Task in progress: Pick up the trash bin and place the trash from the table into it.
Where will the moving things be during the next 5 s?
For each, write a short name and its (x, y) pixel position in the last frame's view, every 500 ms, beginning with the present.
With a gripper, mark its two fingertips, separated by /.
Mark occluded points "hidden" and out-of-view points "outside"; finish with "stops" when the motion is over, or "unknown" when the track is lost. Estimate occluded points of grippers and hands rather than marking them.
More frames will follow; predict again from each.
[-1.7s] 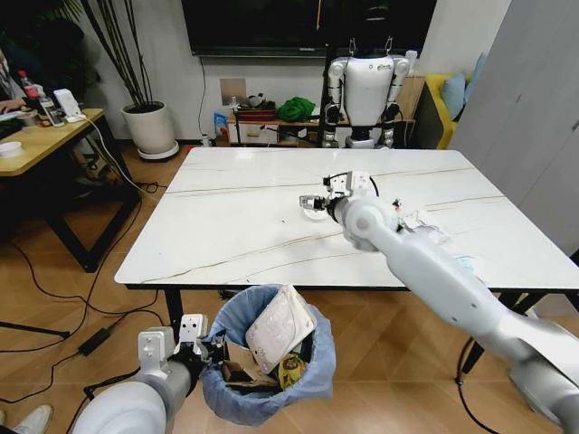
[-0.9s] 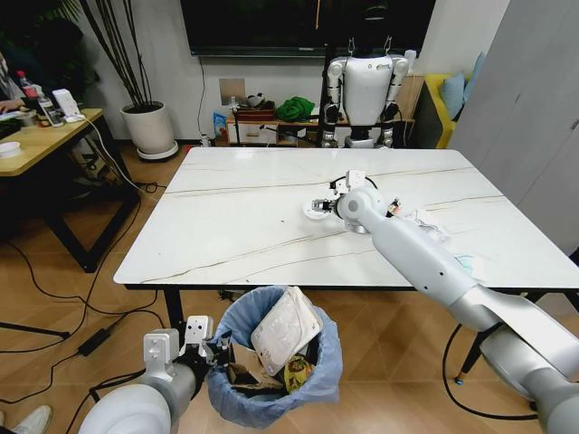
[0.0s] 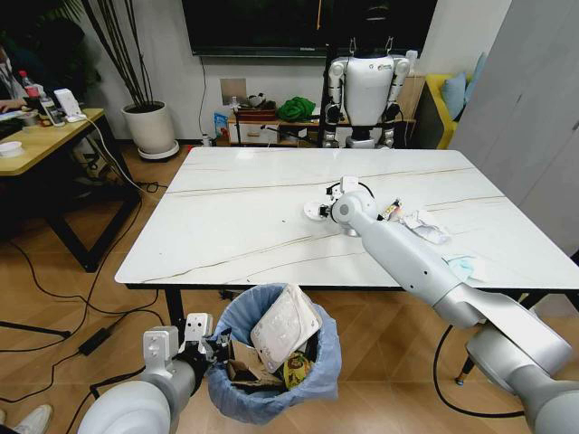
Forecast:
trash bin with blue liner: (274, 354) (274, 354) (274, 353) (273, 351) (261, 346) stops
round white plastic lid: (316, 210) (315, 200) (313, 189) (302, 185) (252, 224) (234, 282) (233, 309) (243, 322) (245, 329) stops
robot's left gripper: (229, 331)/(229, 331) (229, 331)/(229, 331) (229, 331)/(229, 331) (228, 329)/(228, 329) (215, 326)/(215, 326) (216, 327)/(216, 327) (217, 327)/(217, 327) (218, 327)/(218, 327) (216, 329)/(216, 329) stops
robot's right gripper: (333, 213)/(322, 212) (330, 212)/(330, 212) (327, 184)/(327, 184) (312, 187)/(312, 187) (263, 222)/(263, 222) (241, 276)/(241, 276) (242, 294)/(234, 301) (257, 285)/(232, 306) (299, 224)/(265, 233) (359, 207)/(327, 204) (384, 201)/(350, 198)

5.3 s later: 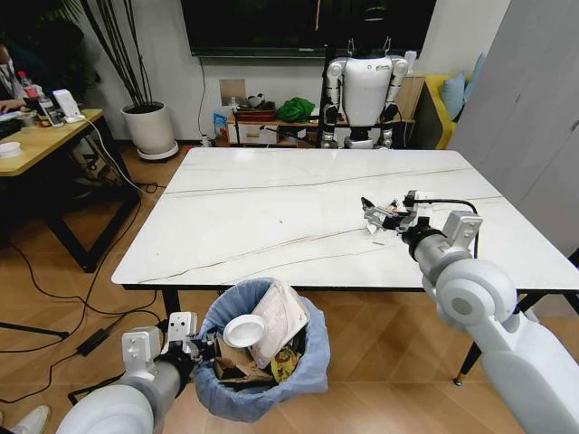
trash bin with blue liner: (262, 351) (262, 351) (262, 353) (259, 360) (256, 364) (256, 362) stops
round white plastic lid: (244, 331) (245, 332) (244, 334) (242, 340) (239, 345) (240, 343) (240, 341) (240, 339) (243, 337) (246, 339) (245, 342)
light blue face mask: hidden (430, 272) (404, 274) (396, 273) (398, 272) (397, 271) (397, 264) (386, 260) (334, 273) (281, 306) (259, 338)
crumpled white paper: hidden (404, 227) (382, 229) (374, 229) stops
long black snack wrapper: (383, 216) (364, 217) (344, 219) (336, 218) stops
robot's left gripper: (215, 329)/(216, 329) (216, 330)/(216, 330) (216, 331)/(216, 331) (212, 341)/(212, 341) (208, 346)/(208, 346) (210, 341)/(210, 341) (210, 340)/(210, 340) (211, 336)/(211, 336) (214, 334)/(214, 334) (217, 336)/(217, 336) (217, 339)/(217, 339)
robot's right gripper: (401, 201)/(366, 199) (409, 208)/(374, 205) (412, 215)/(376, 212) (412, 242)/(377, 240) (409, 263)/(376, 260) (406, 266)/(389, 265) (402, 268)/(401, 268) (393, 252)/(393, 252) (324, 265)/(324, 265) (281, 294)/(281, 294) (257, 333)/(257, 333)

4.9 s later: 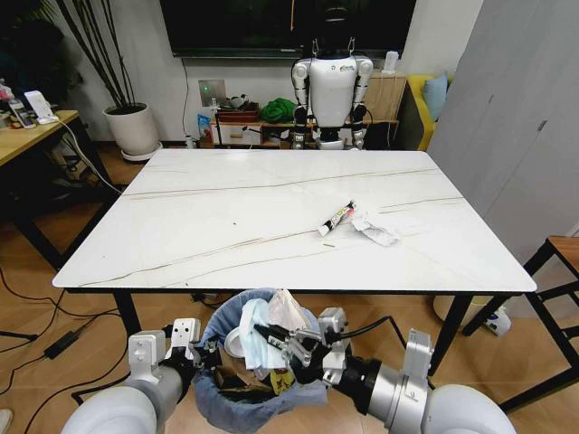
light blue face mask: (260, 335) (259, 350) (258, 364) (260, 365) (262, 367) (264, 368) (263, 366) (264, 365) (261, 361) stops
crumpled white paper: (375, 229) (375, 229) (375, 229) (375, 229) (375, 229) (374, 229) (371, 227) (372, 220) (337, 213) (295, 241) (267, 299)
robot's right gripper: (258, 329)/(258, 329) (273, 331)/(261, 342) (313, 265)/(282, 279) (360, 211)/(331, 210) (382, 212)/(354, 209) (386, 223)/(359, 220) (379, 224)/(364, 222) (371, 220)/(371, 220) (349, 201)/(349, 201) (296, 242)/(296, 242) (274, 304)/(274, 304)

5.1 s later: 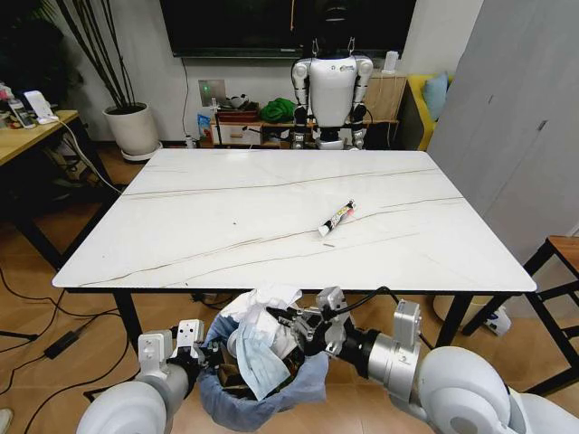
trash bin with blue liner: (262, 362) (268, 363) (272, 365) (273, 366) (274, 366) (272, 365) (270, 365) (272, 368) stops
light blue face mask: (259, 359) (266, 361) (271, 363) (271, 365) (272, 366) (270, 365) (268, 366) (270, 370) stops
crumpled white paper: (261, 311) (256, 325) (259, 337) (261, 333) (260, 335) (259, 337) (258, 340) (256, 335) (253, 332) (252, 330) (251, 328)
robot's left gripper: (219, 339)/(220, 339) (227, 341)/(227, 341) (230, 342)/(230, 342) (231, 344)/(231, 344) (230, 345)/(230, 345) stops
robot's right gripper: (270, 310)/(270, 310) (266, 327)/(265, 327) (274, 331)/(258, 346) (281, 302)/(251, 330) (286, 282)/(255, 307) (289, 300)/(258, 325) (290, 289)/(260, 314) (306, 248)/(275, 258) (350, 217)/(319, 217) (349, 220)/(320, 218) (337, 218)/(313, 216)

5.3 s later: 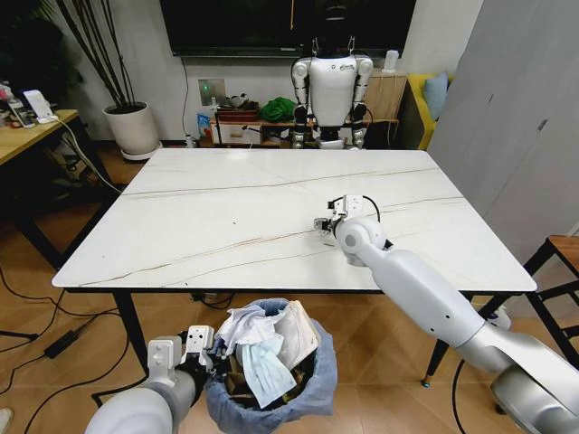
light blue face mask: (267, 371) (267, 369) (267, 369) (263, 366) (259, 363) (259, 362) (259, 362) (259, 360) (260, 360) (260, 357) (256, 356)
crumpled white paper: (251, 326) (252, 325) (252, 325) (246, 324) (241, 323) (241, 325) (241, 325) (239, 324) (242, 325) (243, 324) (246, 327)
long black snack wrapper: (337, 218) (337, 216) (337, 212) (323, 197) (313, 191) (309, 227) (288, 263) (259, 287) (248, 316) (245, 325) (256, 350)
robot's right gripper: (341, 221)/(318, 220) (340, 223)/(327, 223) (338, 221)/(338, 221) (334, 208)/(334, 208) (318, 211)/(318, 211) (324, 255)/(323, 255) (308, 277)/(308, 277) (281, 312)/(281, 312) (273, 343)/(273, 344) (276, 343)/(269, 352) (296, 298)/(272, 321)

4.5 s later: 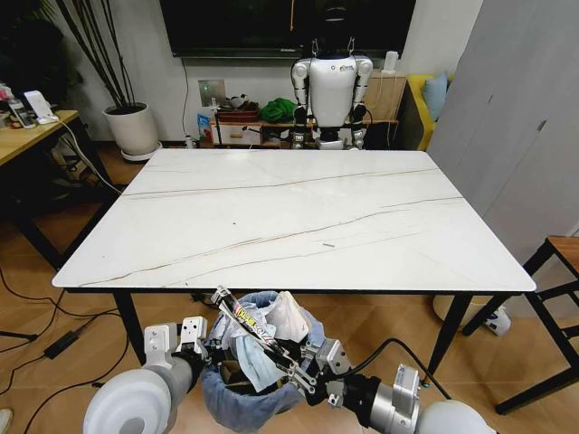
trash bin with blue liner: (264, 362) (265, 361) (264, 363) (260, 363) (252, 357) (251, 359) (250, 360) (248, 361) stops
light blue face mask: (260, 357) (256, 356) (252, 361) (246, 363) (237, 360) (236, 362) stops
crumpled white paper: (243, 324) (246, 327) (245, 328) (241, 329) (232, 325) (231, 326) (230, 327) stops
long black snack wrapper: (245, 325) (256, 350) (256, 355) (252, 358) (245, 355) (243, 356) (241, 357) stops
robot's left gripper: (222, 340)/(222, 340) (223, 340)/(223, 340) (221, 341)/(221, 341) (216, 339)/(217, 339) (207, 335)/(207, 335) (203, 338)/(204, 338) stops
robot's right gripper: (276, 343)/(269, 352) (296, 298)/(272, 321) (372, 232)/(337, 236) (414, 231)/(376, 230) (429, 243)/(390, 238) (438, 260)/(396, 258) (445, 282)/(401, 281) (440, 283)/(397, 282) (431, 286)/(389, 285) (423, 294)/(383, 292) (423, 297)/(383, 295)

